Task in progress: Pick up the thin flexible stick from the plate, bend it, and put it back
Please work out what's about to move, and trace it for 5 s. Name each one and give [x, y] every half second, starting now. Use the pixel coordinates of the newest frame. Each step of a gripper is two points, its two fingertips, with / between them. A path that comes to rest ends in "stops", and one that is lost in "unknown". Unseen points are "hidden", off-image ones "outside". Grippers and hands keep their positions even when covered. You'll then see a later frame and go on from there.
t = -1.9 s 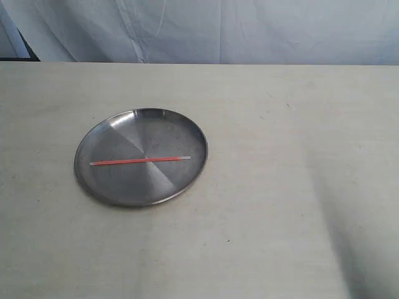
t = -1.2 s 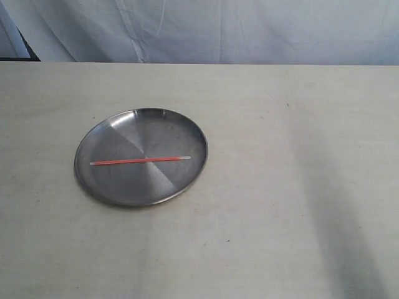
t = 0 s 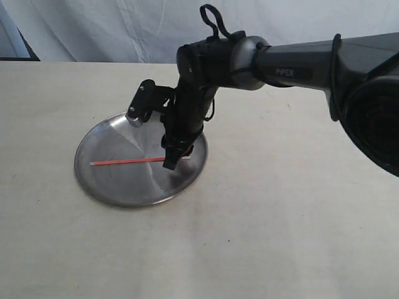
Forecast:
thin orange glow stick: [140, 161] [140, 161] [139, 163] [135, 165] [140, 157] [145, 149] [148, 158] [146, 160] stops
robot's right gripper: [172, 158]/[178, 140] [169, 170]/[175, 153] [166, 169]/[166, 168] [152, 134]/[152, 134] [149, 158]/[155, 147] [153, 164]/[159, 152] [160, 158]/[161, 158] [165, 159]/[170, 152] [168, 175]/[182, 157] [175, 182]/[179, 177] [166, 191]/[177, 174]

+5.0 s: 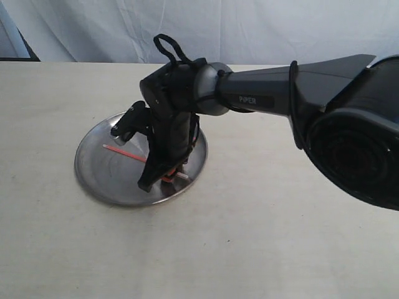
thin orange glow stick: [146, 161] [142, 164] [125, 141] [129, 136] [155, 174] [98, 177] [48, 185] [21, 214] [5, 230] [6, 242] [6, 222]
robot's left gripper: outside outside outside outside outside outside outside outside [2, 180]/[2, 182] outside [2, 182]/[2, 184]
robot's right gripper: [166, 191]/[177, 174] [169, 192]/[170, 190] [151, 161]/[153, 160] [156, 154]/[158, 152] [198, 203]/[199, 201] [134, 220]/[136, 218] [91, 266]/[94, 262] outside [16, 296]/[17, 296] [11, 292]/[51, 250] [23, 249]/[27, 245]

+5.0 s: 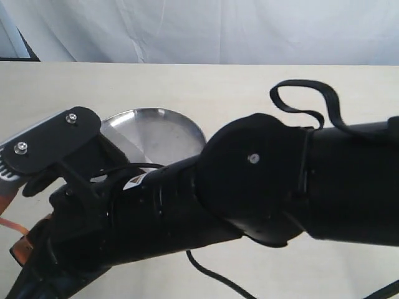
thin orange glow stick: [6, 222] [10, 229] [16, 228] [45, 198] [75, 175] [91, 169] [93, 172] [94, 174] [91, 156] [98, 149] [108, 149]
robot's left gripper: [2, 182]/[2, 184] [22, 200]/[22, 202] [9, 178]/[9, 181] [31, 151]/[32, 153] [57, 125]/[58, 127] [96, 126]/[97, 128] [120, 116]/[120, 118] [121, 118]/[122, 119] [118, 108]/[118, 109] [120, 110]/[121, 112] [99, 55]/[99, 56]
robot's right gripper: [23, 249]/[27, 245] [20, 276]/[24, 271] [29, 263]/[34, 257] [54, 240]/[58, 234] [85, 196]/[90, 191] [91, 195]/[96, 190] [68, 203]/[72, 201] [44, 205]/[98, 159] [61, 170]/[63, 168] [67, 175]/[69, 173] [77, 182]/[78, 181]

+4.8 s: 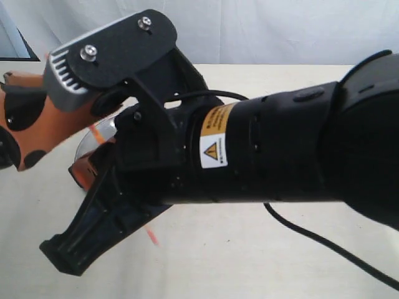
thin orange glow stick: [103, 147] [117, 152] [130, 155] [137, 150] [130, 145] [133, 136] [133, 131] [133, 121] [150, 84] [145, 111] [143, 114]
robot's left gripper: [113, 86]/[117, 98] [105, 67]/[105, 68] [100, 58]/[101, 61] [109, 78]/[113, 87] [109, 79]/[109, 81] [102, 63]/[103, 65] [98, 59]/[98, 59] [102, 61]/[101, 61] [101, 66]/[102, 66] [97, 68]/[99, 69] [100, 57]/[100, 57]
robot's right gripper: [71, 175]/[73, 173] [85, 183]/[87, 181] [91, 179]/[93, 177] [102, 165]/[104, 164] [95, 168]/[97, 167] [122, 233]/[159, 191] [149, 187]/[151, 186] [153, 158]/[153, 156] [182, 114]/[183, 113] [156, 159]/[157, 158] [168, 176]/[169, 174]

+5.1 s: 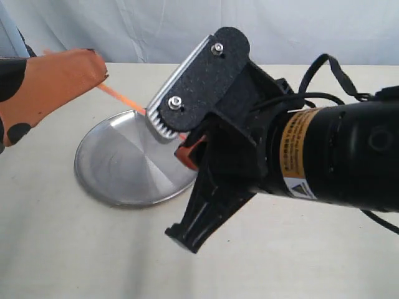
thin orange glow stick: [143, 112] [159, 102] [171, 95] [171, 99] [167, 106] [162, 114] [157, 116] [163, 132] [167, 143] stops
robot's left gripper: [103, 64]/[102, 65] [108, 107]/[110, 109] [109, 78]/[110, 79] [104, 65]/[104, 66] [114, 105]/[115, 106] [104, 100]/[106, 102] [65, 79]/[73, 83] outside outside outside outside
robot's right gripper: [177, 157]/[178, 156] [191, 108]/[192, 106] [213, 124]/[214, 122] [213, 135]/[214, 133] [210, 126]/[211, 125] [197, 130]/[198, 129] [177, 142]/[178, 141] [176, 153]/[177, 153] [178, 154]/[198, 132] [209, 68]/[209, 68] [317, 35]/[317, 35]

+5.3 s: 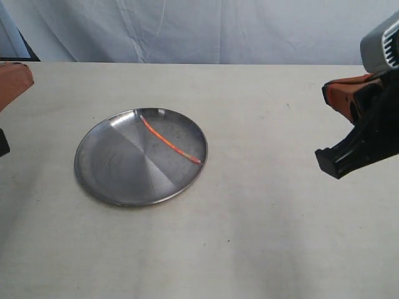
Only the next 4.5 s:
robot's left gripper: [28, 71]/[28, 71] [34, 75]/[35, 75] [34, 75]/[35, 75] [34, 75]/[35, 75] [34, 75]/[35, 75] [3, 98]/[3, 98] outside stops
robot's right gripper: [329, 89]/[329, 89] [331, 98]/[331, 98] outside outside outside stops

